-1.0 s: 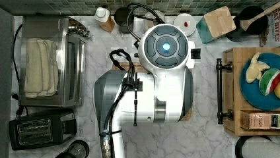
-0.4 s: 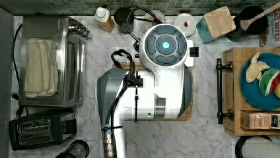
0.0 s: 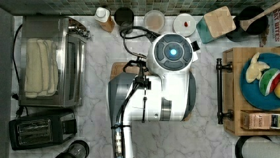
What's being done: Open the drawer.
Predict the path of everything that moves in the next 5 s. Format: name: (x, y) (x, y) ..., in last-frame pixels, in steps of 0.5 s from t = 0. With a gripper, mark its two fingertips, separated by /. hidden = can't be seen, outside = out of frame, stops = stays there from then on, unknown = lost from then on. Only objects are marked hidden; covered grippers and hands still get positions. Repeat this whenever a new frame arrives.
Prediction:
gripper: (170, 72)/(147, 63) (187, 76)/(164, 75) (220, 81)/(197, 78) (242, 82)/(219, 79) (246, 81)/(224, 82) (237, 87)/(216, 89) (237, 86)/(216, 88) (233, 82)/(213, 82) (224, 88)/(205, 87) (230, 90)/(210, 89) (225, 97)/(207, 95)

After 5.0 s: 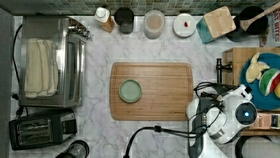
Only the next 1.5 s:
wooden drawer with black handle: (246, 91) (245, 91) (237, 91) (219, 91)
gripper: (225, 97)/(207, 95) (223, 96)/(206, 94) (217, 96)/(200, 93) (195, 94)/(178, 90)

